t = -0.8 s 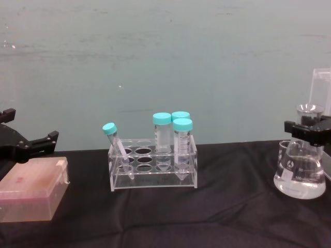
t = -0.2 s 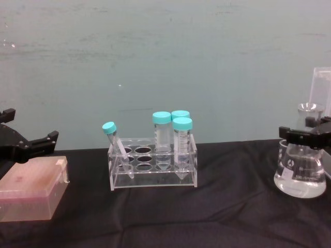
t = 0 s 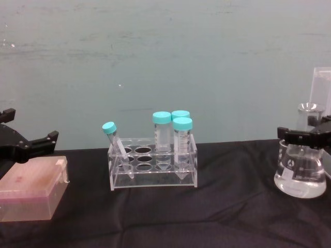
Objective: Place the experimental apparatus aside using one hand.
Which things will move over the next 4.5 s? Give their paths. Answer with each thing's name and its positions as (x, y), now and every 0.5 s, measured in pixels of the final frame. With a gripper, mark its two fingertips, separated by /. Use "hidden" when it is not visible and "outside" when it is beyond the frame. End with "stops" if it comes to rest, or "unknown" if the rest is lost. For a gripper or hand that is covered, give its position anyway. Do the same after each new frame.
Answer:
robot's right gripper: (281, 131)/(309, 120) (280, 131)/(310, 119) (281, 128)/(311, 116) (283, 123)/(313, 111) (285, 116)/(316, 105) (286, 104)/(318, 92) (273, 87)/(303, 72) (259, 89)/(282, 72) (271, 127)/(285, 108) (279, 157)/(292, 137)

